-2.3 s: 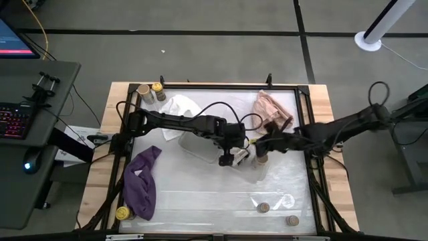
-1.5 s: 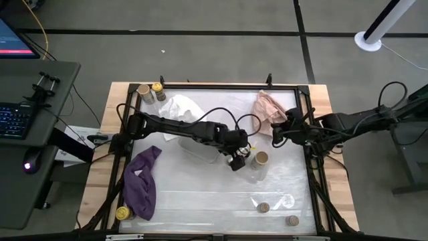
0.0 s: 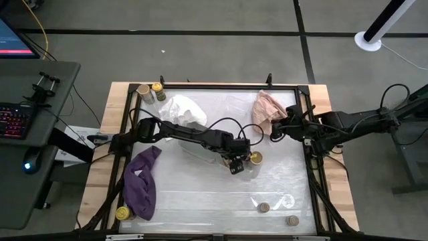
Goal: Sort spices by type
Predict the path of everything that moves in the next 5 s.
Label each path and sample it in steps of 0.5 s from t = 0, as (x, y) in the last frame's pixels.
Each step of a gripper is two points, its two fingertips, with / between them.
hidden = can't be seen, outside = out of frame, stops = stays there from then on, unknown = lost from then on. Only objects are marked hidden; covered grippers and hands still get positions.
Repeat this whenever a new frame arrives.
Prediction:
cork-lidded spice jar with dark label: (235, 159) (234, 159) (234, 159) (235, 159) (235, 159) (234, 158) (234, 157) (235, 155) (236, 144) (228, 127) (211, 117)
robot's left gripper: (234, 152)/(238, 162) (243, 150)/(244, 151) (238, 154)/(239, 161) (237, 152)/(240, 166) (239, 152)/(242, 166) (237, 150)/(239, 164) (234, 149)/(236, 162) (236, 149)/(237, 159) (238, 142)/(239, 153) (231, 118)/(231, 130) (218, 108)/(220, 121)
robot's right gripper: (271, 121)/(271, 121) (271, 121)/(271, 121) (271, 121)/(271, 121) (271, 121)/(271, 121) (271, 121)/(271, 121) (270, 122)/(270, 122) (270, 122)/(270, 122) (270, 122)/(270, 122) (269, 121)/(269, 121) (262, 112)/(263, 111) (244, 115)/(246, 107)

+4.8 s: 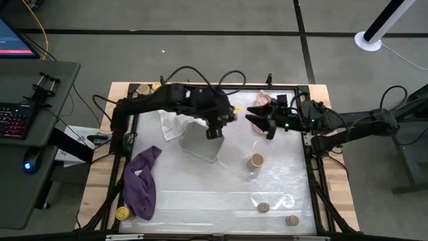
cork-lidded spice jar with dark label: (218, 116) (201, 117) (206, 123) (214, 127) (215, 127) (217, 126) (220, 125) (229, 120) (221, 110) (213, 112) (209, 111)
robot's left gripper: (224, 109)/(225, 122) (197, 113)/(202, 123) (208, 122)/(210, 133) (213, 121)/(215, 133) (216, 122)/(216, 135) (215, 121)/(216, 133) (212, 112)/(215, 131) (182, 109)/(189, 126) (188, 110)/(189, 124) (199, 107)/(199, 125) (210, 110)/(208, 129)
robot's right gripper: (245, 115)/(247, 108) (247, 115)/(248, 105) (222, 129)/(225, 116) (217, 133)/(219, 117) (216, 134)/(217, 118) (215, 134)/(217, 120) (217, 131)/(219, 118) (235, 123)/(238, 111) (228, 112)/(228, 99) (225, 115)/(223, 101) (223, 118)/(221, 104)

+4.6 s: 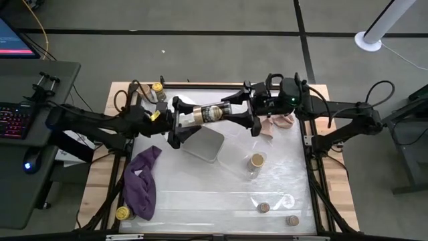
cork-lidded spice jar with dark label: (212, 113) (208, 111) (205, 109) (201, 106) (219, 127) (233, 147) (231, 153) (230, 154) stops
robot's left gripper: (202, 106)/(201, 125) (212, 110)/(210, 129) (213, 109)/(213, 122) (201, 100)/(205, 111) (220, 121)/(221, 133) (232, 140)/(231, 152) (231, 146)/(230, 157) (232, 146)/(230, 160) (238, 141)/(236, 155) (222, 120)/(223, 134) (222, 142)/(222, 144)
robot's right gripper: (224, 116)/(222, 102) (223, 120)/(220, 106) (222, 119)/(220, 106) (236, 104)/(235, 87) (262, 90)/(266, 76) (254, 99)/(260, 86) (253, 100)/(259, 87) (253, 100)/(259, 87) (253, 101)/(259, 87) (254, 103)/(260, 89) (254, 106)/(260, 92)

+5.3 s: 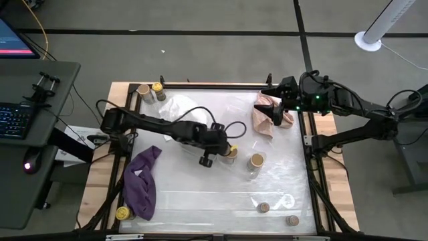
cork-lidded spice jar with dark label: (229, 157) (231, 158) (232, 158) (235, 159) (240, 161) stops
robot's left gripper: (221, 147)/(221, 147) (225, 146)/(225, 146) (225, 149)/(225, 149) (229, 152)/(229, 152) (235, 154)/(235, 154) (217, 142)/(217, 142) (175, 98)/(176, 98) (149, 83)/(158, 88) (140, 88)/(145, 88) (142, 90)/(142, 90) (141, 86)/(141, 86)

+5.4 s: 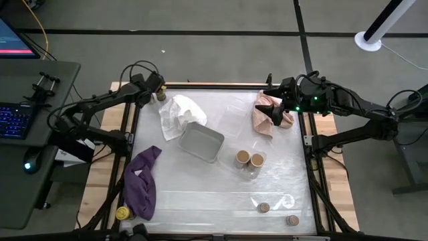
cork-lidded clear spice jar: (148, 94) (150, 95) hidden hidden hidden hidden (177, 181) hidden hidden hidden hidden
robot's left gripper: (142, 88)/(142, 88) (147, 96)/(147, 96) (148, 111)/(148, 111) (156, 134)/(156, 134) (171, 169)/(171, 169) (189, 169)/(189, 169) (166, 169)/(166, 181) (169, 168)/(167, 186) (175, 167)/(173, 185) (176, 170)/(174, 187) (178, 171)/(177, 184)

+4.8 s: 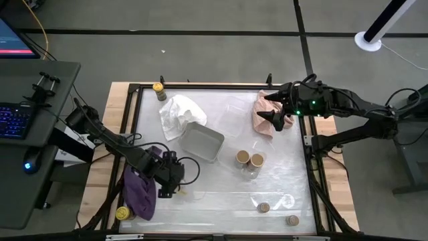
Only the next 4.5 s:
cork-lidded clear spice jar: hidden hidden (227, 136) (229, 142) (230, 149) (229, 155) (228, 158) stops
robot's left gripper: (178, 169)/(177, 186) (178, 171)/(177, 182) (210, 129)/(210, 141) (233, 136)/(230, 148) (231, 143)/(228, 153) (232, 147)/(227, 159) (234, 148)/(230, 160) (234, 143)/(231, 156) (234, 150)/(230, 162) (233, 149)/(228, 163)

